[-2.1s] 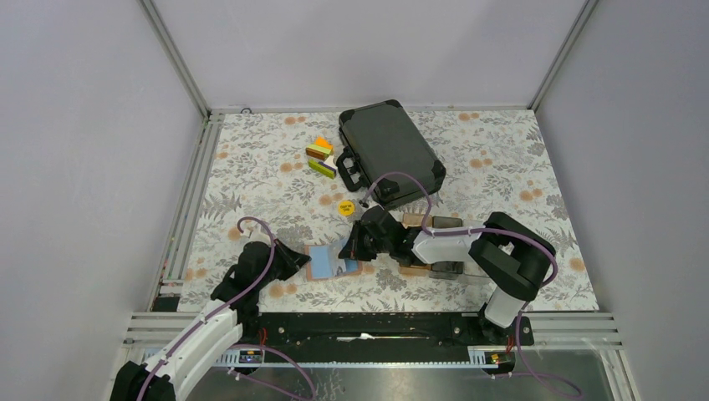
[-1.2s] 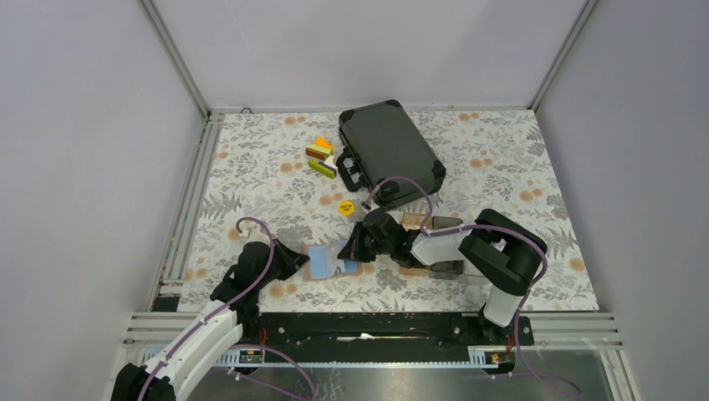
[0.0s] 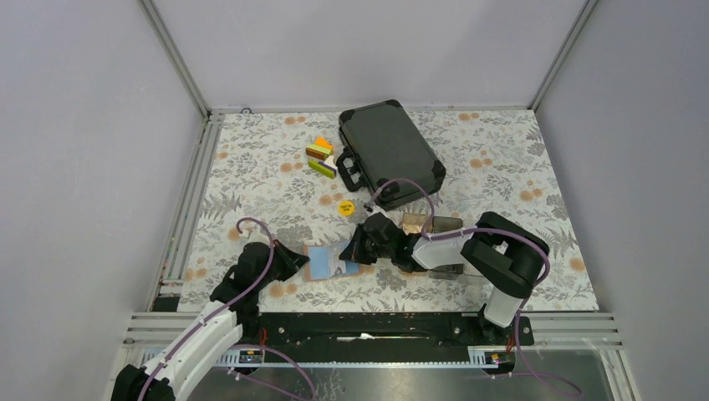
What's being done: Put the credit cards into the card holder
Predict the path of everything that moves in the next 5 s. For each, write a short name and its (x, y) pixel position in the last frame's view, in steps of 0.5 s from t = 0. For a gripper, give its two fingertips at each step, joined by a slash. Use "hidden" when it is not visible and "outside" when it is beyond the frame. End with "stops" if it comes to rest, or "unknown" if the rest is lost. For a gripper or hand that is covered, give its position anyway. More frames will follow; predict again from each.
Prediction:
silver credit card: (338, 260) (337, 260) (330, 261) (325, 262) (321, 263) stops
robot's right gripper: (341, 257)/(341, 257) (340, 258)/(340, 258) (331, 259)/(331, 259) (326, 259)/(330, 259) (318, 261)/(326, 261) (317, 266)/(333, 263) (342, 246)/(362, 243) (383, 232)/(403, 233) (385, 240)/(404, 240) (386, 234)/(405, 234) (420, 233)/(439, 235)

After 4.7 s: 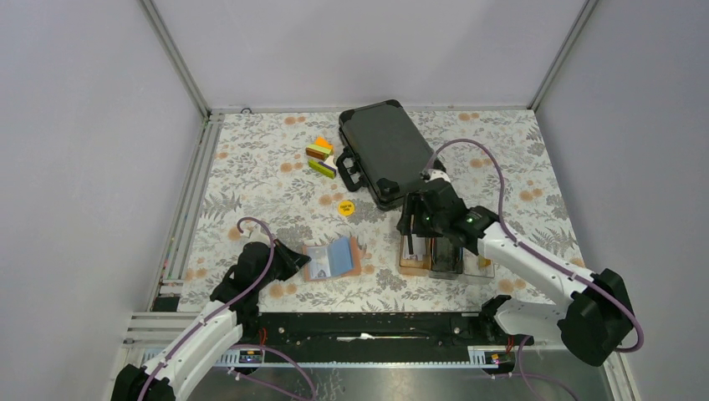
black credit card: (444, 250) (444, 250) (444, 250) (444, 250) (444, 250) (443, 249) (442, 247) (441, 241) (440, 229) (432, 215) (390, 221)
robot's left gripper: (307, 258)/(308, 258) (307, 258)/(308, 257) (307, 258)/(308, 257) (307, 258)/(308, 258) (308, 258)/(308, 257) (308, 258)/(308, 257) (308, 258)/(308, 257) (308, 258)/(308, 257) (308, 258)/(308, 257) (299, 260)/(312, 251) (294, 240)/(313, 232)
robot's right gripper: (399, 226)/(418, 227) (422, 236)/(441, 239) (417, 244)/(433, 246) (416, 243)/(432, 245) (419, 242)/(432, 244) (425, 240)/(430, 241) (430, 240)/(431, 240) (435, 236)/(435, 236) (443, 230)/(443, 230) (435, 213)/(435, 213) (389, 225)/(389, 225)

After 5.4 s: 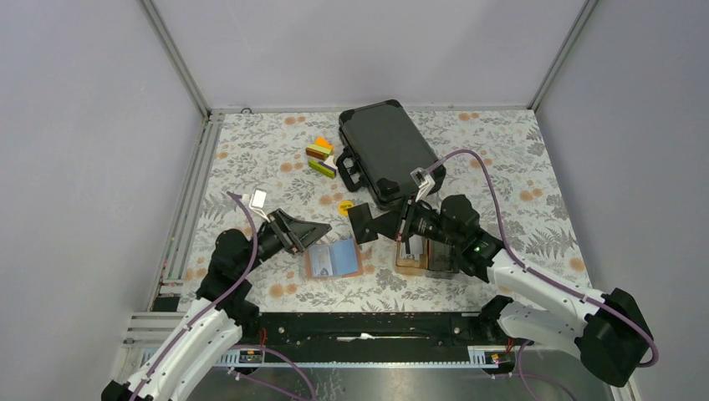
black credit card: (361, 223) (354, 223) (356, 226) (357, 231) (357, 238) (350, 239) (335, 251) (327, 258) stops
robot's left gripper: (322, 226)/(330, 225) (346, 231)/(347, 232) (351, 233)/(351, 233) (348, 234)/(350, 234) (351, 232)/(352, 232) (351, 237)/(351, 237) (330, 254)/(330, 254) (326, 252)/(326, 252) stops
robot's right gripper: (366, 223)/(366, 223) (358, 224)/(358, 224) (361, 227)/(361, 227) (361, 236)/(361, 236) (362, 241)/(362, 241) (359, 238)/(361, 237) (364, 246)/(374, 245) (354, 259)/(364, 259) (351, 262)/(359, 262) stops

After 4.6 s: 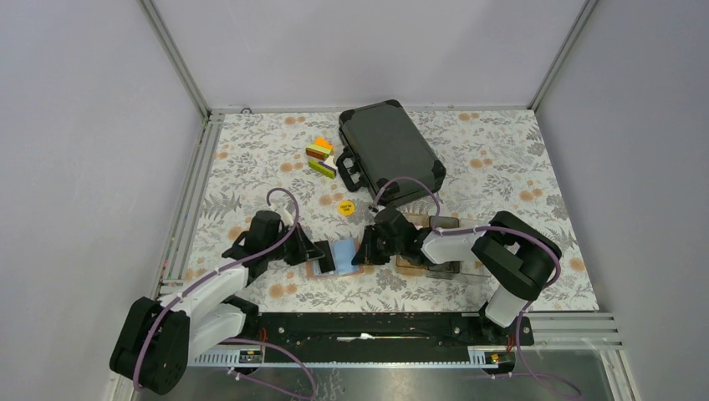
black credit card: (323, 256) (328, 259) (329, 259) (329, 259) (330, 258) (330, 258) (337, 256) (343, 255) stops
robot's left gripper: (323, 253)/(323, 253) (326, 257)/(326, 256) (326, 257)/(327, 257) (329, 256)/(330, 256) (323, 254)/(330, 251) (318, 254)/(328, 250) (331, 255)/(340, 252) (334, 255)/(343, 250) (323, 251)/(339, 244) (303, 257)/(320, 251) (308, 261)/(316, 258)
robot's right gripper: (353, 262)/(353, 262) (354, 261)/(354, 261) (354, 261)/(354, 261) (354, 261)/(354, 261) (352, 260)/(352, 260) (350, 260)/(352, 260) (347, 260)/(352, 260) (344, 259)/(354, 259) (350, 252)/(366, 251) (355, 255)/(363, 254) (353, 257)/(360, 256)

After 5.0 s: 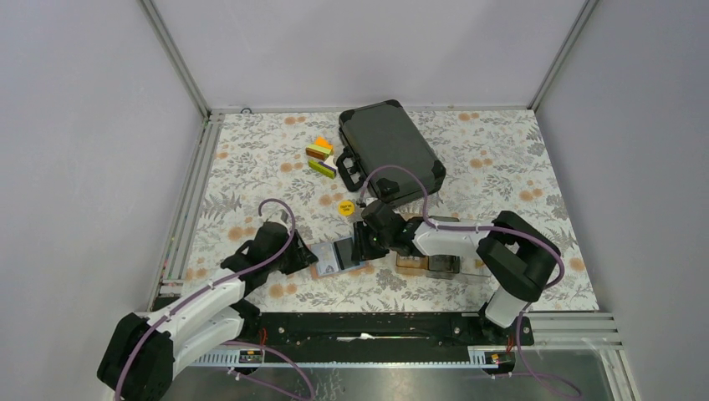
black credit card: (346, 254) (341, 254) (337, 255) (332, 257) (328, 258) stops
robot's left gripper: (308, 261)/(316, 258) (312, 260)/(314, 259) (312, 259)/(313, 258) (311, 259)/(312, 259) (312, 258)/(313, 258) (294, 260)/(312, 253) (283, 241)/(309, 230) (269, 223)/(299, 216) (264, 223)/(293, 216) stops
robot's right gripper: (353, 257)/(360, 256) (344, 257)/(351, 256) (338, 258)/(345, 257) (335, 257)/(342, 255) (320, 260)/(327, 258) (326, 259)/(338, 255) (388, 221)/(403, 221) (427, 234)/(436, 235) (430, 242)/(434, 242) (428, 244)/(431, 244) (429, 245)/(429, 245)

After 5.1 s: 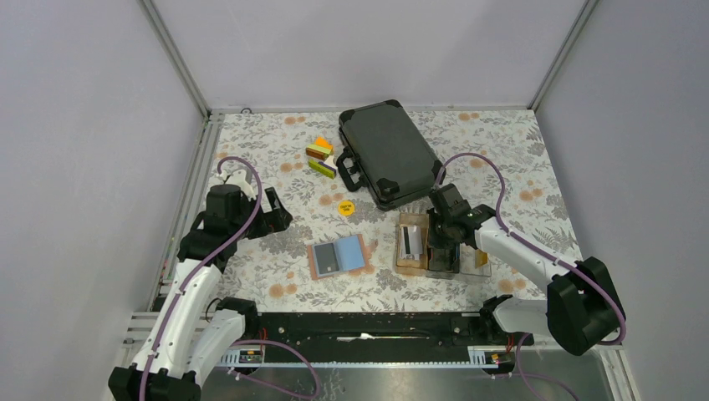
black credit card: (441, 249) (442, 236) (443, 222) (383, 234) (346, 242) (340, 245) (340, 249) (338, 253) (336, 257) (334, 261) (331, 265)
robot's left gripper: (261, 223)/(290, 216) (262, 224)/(291, 217) (280, 244)/(303, 232) (295, 255)/(311, 246) (302, 256)/(315, 248) (303, 255)/(314, 249) (304, 256)/(313, 250) (305, 257)/(311, 253) (307, 257)/(308, 257) stops
robot's right gripper: (430, 245)/(430, 245) (437, 243)/(437, 243) (440, 225)/(440, 225) (377, 238)/(377, 238) (346, 243)/(346, 243) (344, 244)/(344, 244) (346, 249)/(346, 249) (344, 254)/(344, 254) (342, 258)/(342, 258) (344, 264)/(344, 264) (338, 266)/(338, 266)

